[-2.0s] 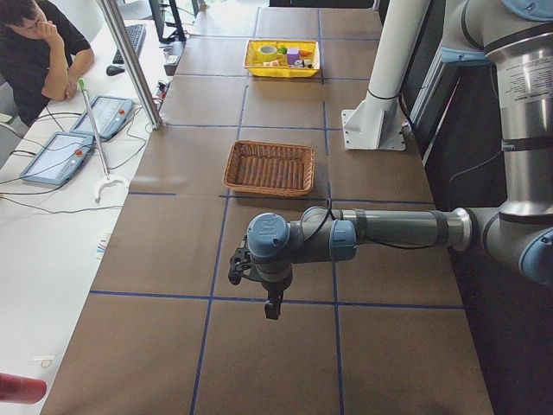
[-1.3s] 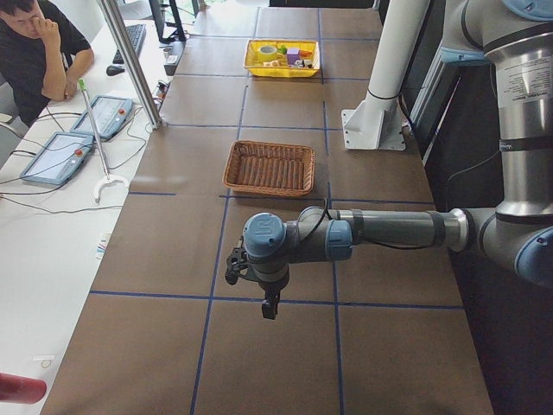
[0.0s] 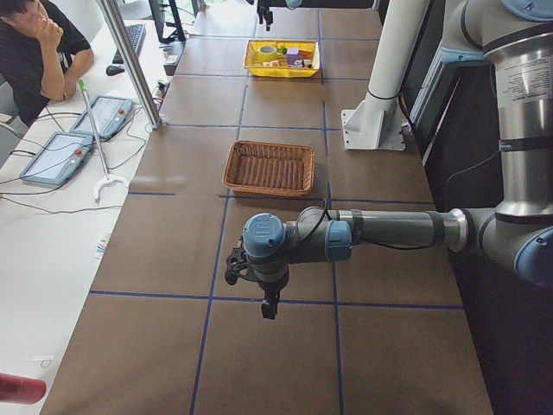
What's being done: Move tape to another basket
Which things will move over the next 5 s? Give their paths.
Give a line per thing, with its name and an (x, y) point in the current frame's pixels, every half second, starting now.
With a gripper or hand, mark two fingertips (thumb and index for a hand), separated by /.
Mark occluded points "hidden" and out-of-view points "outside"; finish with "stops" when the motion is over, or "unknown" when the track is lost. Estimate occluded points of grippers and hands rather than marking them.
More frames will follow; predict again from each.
yellow tape roll: (267, 54) (267, 54) (267, 54) (267, 54) (266, 54) (266, 54) (265, 54) (262, 49) (259, 43) (261, 41) (264, 40)
human hand on the left: (36, 31)/(39, 20) (31, 30)/(36, 21) (39, 32)/(42, 23) (34, 34)/(38, 25) (25, 35)/(30, 26) (15, 36)/(22, 28) stops
robot's left gripper: (274, 311)/(281, 280) (274, 311)/(281, 280) (275, 312)/(281, 280) (275, 312)/(282, 281) (275, 312)/(282, 281) (276, 312)/(282, 281) (276, 312)/(283, 281) (261, 301)/(271, 270) (230, 268)/(246, 241) (223, 239)/(237, 213) (234, 210)/(245, 185)
robot's right gripper: (268, 31)/(261, 25) (264, 43)/(257, 37) (264, 49)/(257, 42) (266, 51)/(259, 44) (266, 53)/(260, 47) (264, 53)/(261, 50) (263, 52)/(261, 50) (260, 45)/(259, 44) (257, 39)/(256, 38) (254, 39)/(254, 38) (256, 43)/(256, 43)

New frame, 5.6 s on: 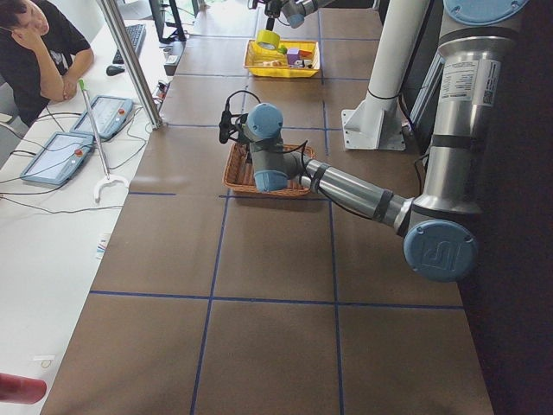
yellow tape roll: (268, 40) (279, 37) (290, 35) (299, 32) (309, 30) (311, 32) (313, 33) stops
robot's left gripper: (249, 155)/(252, 128) (267, 107)/(267, 80) (285, 73)/(285, 46) (300, 54)/(301, 27) (309, 44)/(308, 17) (312, 43)/(311, 17) (312, 43)/(311, 17) (314, 41)/(312, 16) (317, 39)/(315, 14) stops
robot's right gripper: (266, 44)/(266, 45) (275, 42)/(274, 45) (289, 44)/(288, 47) (302, 43)/(301, 47) (306, 41)/(305, 45) (309, 44)/(308, 48) (312, 47)/(311, 51) stops

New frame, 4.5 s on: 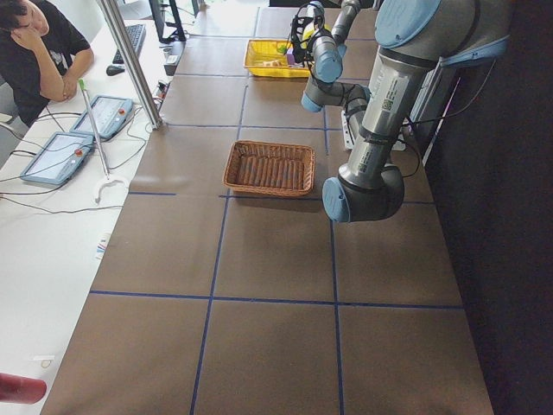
yellow tape roll: (315, 34) (316, 34) (316, 34) (316, 34) (315, 34) (311, 40) (300, 61) (285, 90) (278, 119) (275, 147) (274, 165)
human hand on the left: (13, 36)/(21, 28) (13, 35)/(16, 27) (14, 34)/(11, 26) (23, 33)/(21, 24) (32, 31)/(36, 22) (20, 31)/(25, 23) (10, 35)/(16, 27) (13, 35)/(10, 26) (13, 36)/(10, 27) (10, 37)/(14, 30) (9, 38)/(16, 31)
robot's left gripper: (318, 38)/(316, 13) (319, 37)/(317, 13) (318, 29)/(318, 19) (319, 26)/(318, 21) (319, 25)/(318, 20) (312, 23)/(311, 18) (297, 46)/(297, 41) (283, 81)/(283, 76) (275, 118)/(275, 113) (272, 148)/(272, 144) (273, 162)/(274, 156)
robot's right gripper: (314, 50)/(313, 54) (314, 50)/(314, 54) (315, 50)/(314, 55) (315, 46)/(313, 56) (315, 39)/(311, 60) (314, 36)/(310, 57) (288, 46)/(288, 58) (265, 51)/(269, 53) (268, 53)/(267, 46) (270, 42)/(267, 33) (272, 37)/(268, 28)

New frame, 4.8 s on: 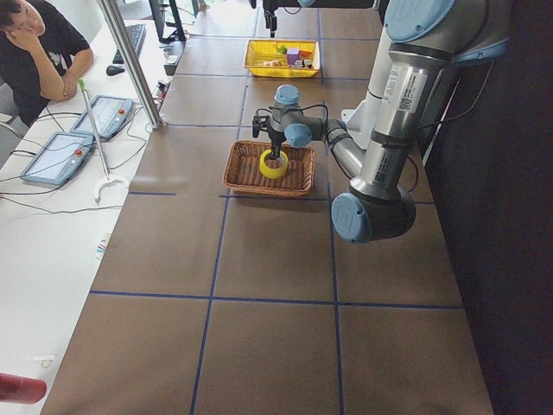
human hand on the left: (9, 38)/(16, 31) (9, 38)/(16, 31) (9, 38)/(11, 32) (9, 39)/(3, 33) (9, 39)/(2, 33) (9, 39)/(2, 33) (8, 37)/(2, 31) (8, 36)/(2, 28) (8, 34)/(3, 26) (14, 34)/(13, 25) (21, 34)/(26, 25)
robot's left gripper: (273, 158)/(273, 155) (269, 164)/(273, 152) (247, 184)/(258, 168) (230, 234)/(244, 212) (240, 275)/(250, 246) (265, 308)/(272, 277) (270, 312)/(277, 280) (271, 313)/(277, 281) stops
robot's right gripper: (272, 38)/(267, 29) (273, 35)/(268, 27) (277, 20)/(271, 13) (281, 6)/outside (287, 2)/outside stops

